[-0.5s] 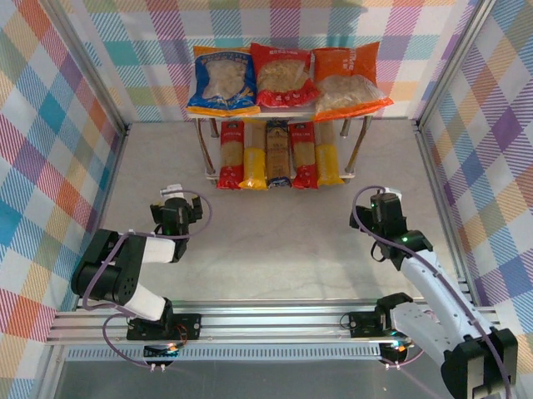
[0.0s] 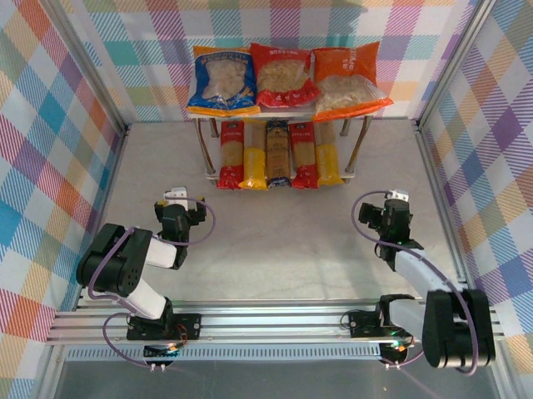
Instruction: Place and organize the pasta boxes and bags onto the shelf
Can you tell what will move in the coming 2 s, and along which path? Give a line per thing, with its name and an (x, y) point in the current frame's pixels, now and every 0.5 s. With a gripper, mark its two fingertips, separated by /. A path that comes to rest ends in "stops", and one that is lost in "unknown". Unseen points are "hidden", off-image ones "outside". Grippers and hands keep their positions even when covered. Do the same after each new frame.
robot's right gripper: (369, 206)/(396, 213) (361, 195)/(389, 199) (353, 190)/(381, 191) stops

